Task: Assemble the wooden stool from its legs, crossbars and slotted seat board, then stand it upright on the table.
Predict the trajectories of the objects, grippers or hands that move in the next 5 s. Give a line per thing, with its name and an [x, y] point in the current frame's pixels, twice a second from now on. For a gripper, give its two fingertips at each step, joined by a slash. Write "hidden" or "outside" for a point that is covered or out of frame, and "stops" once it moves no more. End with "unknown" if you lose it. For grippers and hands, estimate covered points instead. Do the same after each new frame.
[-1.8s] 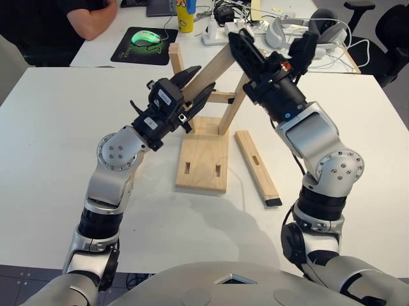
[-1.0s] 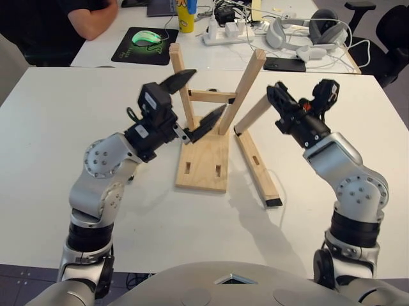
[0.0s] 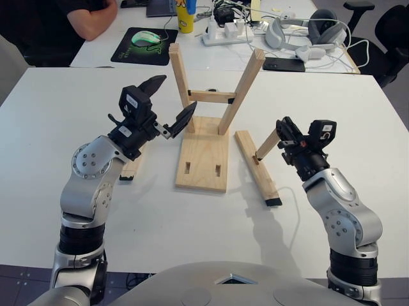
short wooden crossbar with black ends: [270, 143] [268, 149] [266, 155] [264, 158] [262, 159] [260, 160] [260, 158] stops
slotted wooden stool leg: [258, 167] [258, 170] [258, 173] stops
left gripper: [167, 76]/[197, 101] [166, 76]/[196, 102] [165, 76]/[195, 102] [165, 75]/[194, 102] [166, 75]/[195, 102] [166, 74]/[195, 101] [165, 75]/[194, 101] [164, 76]/[193, 102] [161, 76]/[191, 101] [158, 74]/[189, 97] [155, 73]/[188, 96]
right gripper: [277, 120]/[286, 117] [274, 128]/[284, 125] [271, 136]/[281, 134] [268, 141]/[277, 138] [265, 142]/[273, 140] [261, 144]/[269, 141] [260, 127]/[274, 122] [260, 105]/[282, 98] [258, 93]/[278, 86] [255, 93]/[259, 91] [251, 90]/[254, 88]

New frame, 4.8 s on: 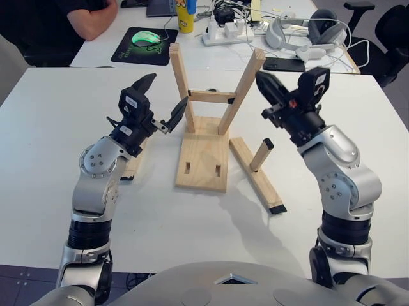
left gripper: [156, 73]/[189, 96] [155, 73]/[187, 95] [152, 72]/[185, 94] [148, 74]/[181, 95] [148, 74]/[180, 96] [148, 75]/[181, 96] [151, 75]/[183, 97] [148, 75]/[181, 96] [143, 76]/[176, 96] [139, 80]/[173, 99] [151, 75]/[182, 98]
right gripper: [256, 73]/[259, 71] [244, 115]/[247, 113] [271, 15]/[276, 12] [274, 17]/[279, 15] [265, 49]/[269, 46] [260, 62]/[265, 59] [256, 96]/[260, 94] [263, 130]/[270, 125] [271, 161]/[283, 152] [254, 184]/[272, 167] [251, 181]/[270, 171]

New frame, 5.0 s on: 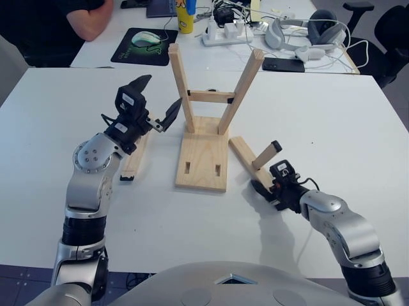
short wooden crossbar with black ends: [267, 155] [265, 154] [313, 113] [333, 93] [291, 93] [277, 110] [270, 114] [266, 119] [258, 112] [232, 105] [222, 117]
slotted wooden stool leg: [257, 171] [258, 170] [285, 125] [278, 96] [233, 99] [224, 120] [220, 124] [217, 129] [211, 123] [190, 107] [181, 112]
left gripper: [151, 75]/[182, 98] [133, 62]/[166, 83] [132, 64]/[169, 81] [179, 71]/[196, 83] [208, 76]/[216, 83] [210, 81]/[219, 85] [206, 92]/[216, 96] [204, 95]/[214, 101] [197, 90]/[207, 97] [188, 82]/[194, 97] [184, 93]/[189, 113]
right gripper: [251, 181]/[270, 171] [251, 173]/[267, 165] [277, 130]/[296, 128] [275, 111]/[290, 109] [236, 122]/[248, 116] [227, 140]/[238, 132] [223, 144]/[234, 135] [219, 148]/[231, 139] [214, 167]/[230, 146] [211, 188]/[221, 162] [209, 187]/[220, 158]

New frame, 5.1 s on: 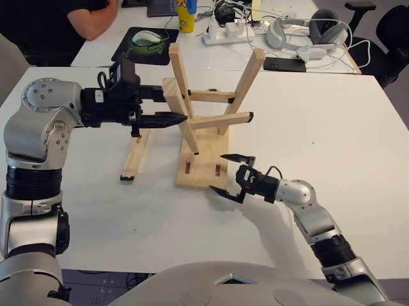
short wooden crossbar with black ends: [221, 120] [215, 129] [212, 138] [208, 140] [209, 148] [211, 147] stops
slotted wooden stool leg: [180, 115] [176, 122] [174, 132] [169, 134] [170, 138] [173, 139] [176, 139] [177, 138] [176, 138] stops
wooden seat board with two braced legs: [208, 130] [207, 128] [207, 128] [207, 128] [206, 127] [209, 126] [211, 125] stops
left gripper: [183, 96]/[188, 117] [181, 104]/[183, 124] [180, 114]/[180, 134] [173, 117]/[172, 138] [175, 123]/[173, 144] [177, 124]/[176, 144] [180, 124]/[179, 143] [180, 122]/[181, 147] [171, 78]/[176, 110] [164, 20]/[174, 55] [187, 20]/[193, 37]
right gripper: [209, 185]/[220, 156] [207, 188]/[217, 159] [210, 189]/[218, 160] [211, 189]/[219, 161] [209, 189]/[218, 160] [208, 191]/[216, 161] [210, 189]/[217, 163] [210, 179]/[217, 162] [208, 171]/[212, 164] [207, 166]/[209, 164] [206, 166]/[208, 164]

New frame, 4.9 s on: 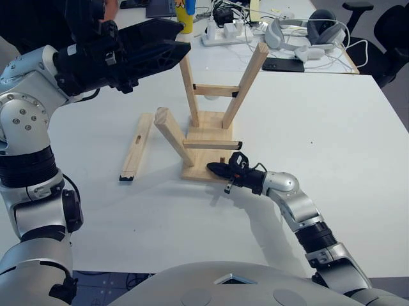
short wooden crossbar with black ends: [213, 145] [212, 145] [212, 145] [212, 147] [212, 147] [211, 147] [211, 147] [211, 147] [210, 148] [211, 150] [214, 154]
slotted wooden stool leg: [174, 136] [174, 136] [174, 138] [173, 140] [174, 141] [173, 141] [172, 141] [172, 141] [172, 141] [173, 143] [174, 146]
slotted wooden stool leg: [137, 147] [137, 147] [137, 147] [137, 147] [137, 147] [137, 147] [137, 147] [137, 147] [138, 148] [126, 133] [103, 108]
left gripper: [184, 25]/[191, 46] [197, 0]/[201, 0] [214, 53]/[216, 56] [228, 27]/[231, 30] [218, 77]/[220, 80] [158, 90]/[160, 93] [127, 113]/[133, 112] [129, 140]/[146, 139] [130, 151]/[152, 152] [116, 139]/[137, 139] [92, 115]/[112, 115]
right gripper: [206, 166]/[208, 164] [206, 166]/[208, 164] [206, 167]/[208, 165] [204, 169]/[206, 167] [204, 170]/[206, 168] [204, 170]/[206, 168] [203, 170]/[205, 168] [203, 170]/[205, 168] [203, 170]/[204, 168] [215, 178]/[219, 171] [236, 191]/[242, 176]

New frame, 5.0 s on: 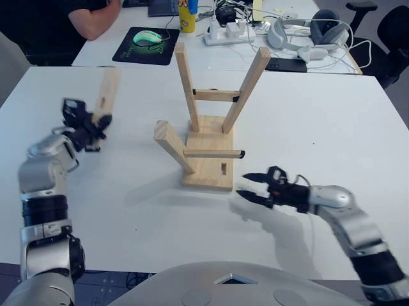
short wooden crossbar with black ends: [214, 154] [214, 154] [213, 154] [213, 154] [213, 154] [213, 154] [213, 154] [212, 152] [203, 147] [200, 146] [197, 144]
slotted wooden stool leg: [174, 146] [173, 146] [173, 146] [173, 146] [173, 146] [173, 146] [173, 146] [172, 144] [164, 136] [162, 133] [160, 131]
slotted wooden stool leg: [103, 108] [149, 52] [201, 13] [231, 28] [234, 33] [245, 41] [280, 61] [291, 89] [279, 122] [265, 129] [252, 136]
left gripper: [92, 115]/[112, 115] [153, 51]/[166, 51] [217, 0]/[228, 7] [227, 20]/[241, 39] [227, 28]/[239, 46] [223, 32]/[228, 56] [185, 76]/[188, 114] [178, 109]/[181, 150] [167, 106]/[171, 144] [163, 106]/[168, 143] [160, 106]/[165, 142]
right gripper: [236, 191]/[242, 176] [256, 85]/[269, 78] [266, 0]/[288, 0] [274, 0]/[294, 0] [269, 0]/[288, 0] [260, 9]/[276, 8] [269, 51]/[279, 45] [280, 84]/[289, 76] [267, 121]/[273, 110] [253, 130]/[259, 117] [239, 140]/[245, 124]

